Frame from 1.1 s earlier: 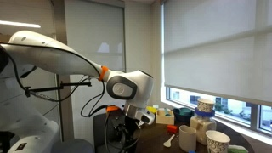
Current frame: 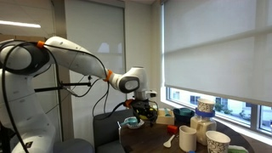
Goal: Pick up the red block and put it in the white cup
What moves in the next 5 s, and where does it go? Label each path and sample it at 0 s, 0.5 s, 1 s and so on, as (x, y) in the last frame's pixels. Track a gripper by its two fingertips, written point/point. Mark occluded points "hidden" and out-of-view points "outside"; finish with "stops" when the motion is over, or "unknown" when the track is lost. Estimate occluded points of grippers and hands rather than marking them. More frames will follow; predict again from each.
red block: (172, 129) (172, 129) (172, 129) (172, 129) (172, 129) (172, 129) (172, 129) (172, 128) (171, 123) (171, 112) (176, 117)
gripper: (151, 126)/(140, 123) (159, 125)/(146, 122) (168, 121)/(155, 120) (174, 123)/(162, 120) (178, 126)/(166, 122) (179, 128)/(167, 124) (179, 128)/(167, 125) (178, 130)/(167, 126) (177, 125)/(168, 123) (174, 108)/(166, 108) (188, 106)/(179, 105)

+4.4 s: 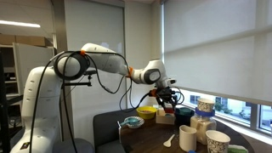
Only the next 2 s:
red block: (170, 110) (175, 116) (181, 121) (186, 126) (187, 128)
gripper: (174, 111)/(166, 111) (184, 103)/(175, 103) (189, 121)/(180, 117) (192, 128)/(183, 122) (194, 128)/(183, 122)

